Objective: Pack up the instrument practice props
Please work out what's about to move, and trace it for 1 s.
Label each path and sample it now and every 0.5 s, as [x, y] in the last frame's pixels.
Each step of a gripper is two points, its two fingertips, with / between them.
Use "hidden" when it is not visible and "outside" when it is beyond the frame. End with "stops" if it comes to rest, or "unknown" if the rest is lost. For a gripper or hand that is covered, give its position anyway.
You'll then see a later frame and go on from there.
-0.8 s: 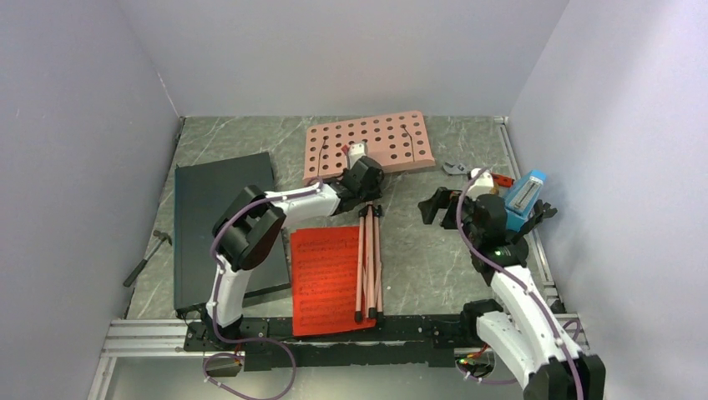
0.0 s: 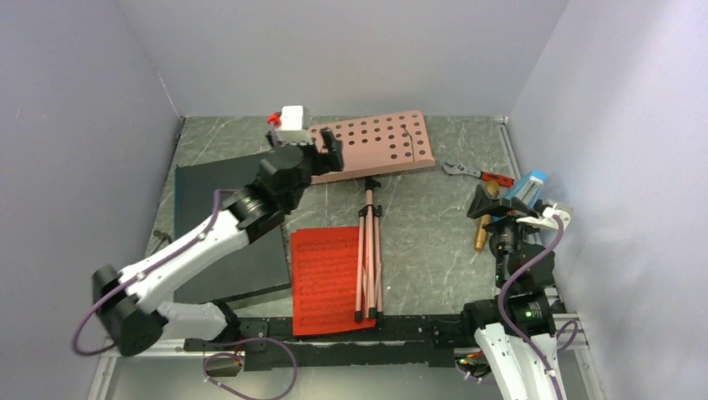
robot's left gripper: [306, 142]/[340, 141] [195, 164]/[238, 162] [159, 195]/[201, 185]
robot's right gripper: [481, 184]/[514, 196] [503, 188]/[538, 206] [503, 193]/[540, 209]

